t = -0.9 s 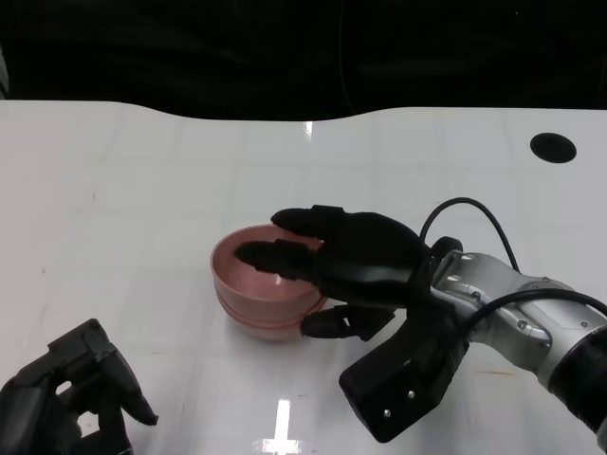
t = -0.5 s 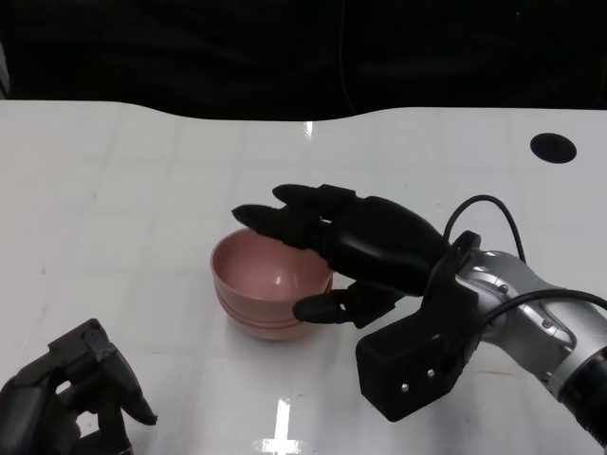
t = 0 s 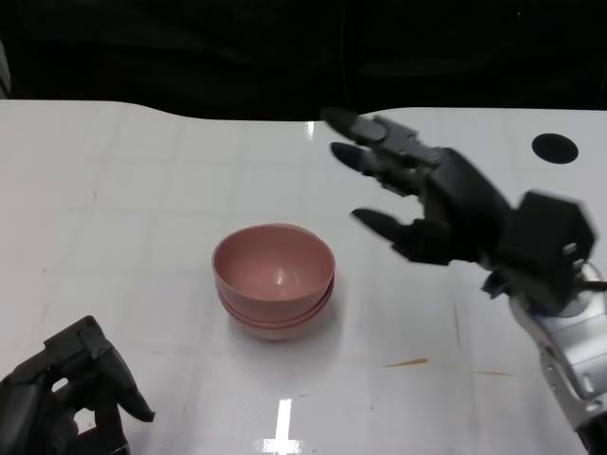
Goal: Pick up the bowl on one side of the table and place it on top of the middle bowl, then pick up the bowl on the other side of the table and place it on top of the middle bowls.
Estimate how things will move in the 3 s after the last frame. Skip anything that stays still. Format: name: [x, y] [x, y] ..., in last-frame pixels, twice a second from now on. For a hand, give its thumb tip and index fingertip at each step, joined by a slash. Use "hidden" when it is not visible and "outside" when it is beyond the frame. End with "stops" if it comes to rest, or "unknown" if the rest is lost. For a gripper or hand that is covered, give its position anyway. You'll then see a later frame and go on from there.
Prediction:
left robot hand: [104, 391]/[153, 418] [96, 390]/[144, 416] [89, 387]/[138, 413] [79, 381]/[130, 408] [76, 379]/[128, 406] [79, 380]/[131, 408] [81, 381]/[133, 409]
right robot hand: [353, 213]/[322, 114] [391, 166]/[413, 104] [484, 274]/[458, 226] [496, 350]/[474, 329] [510, 376]/[493, 367] [507, 368]/[490, 361] [499, 364]/[480, 357]

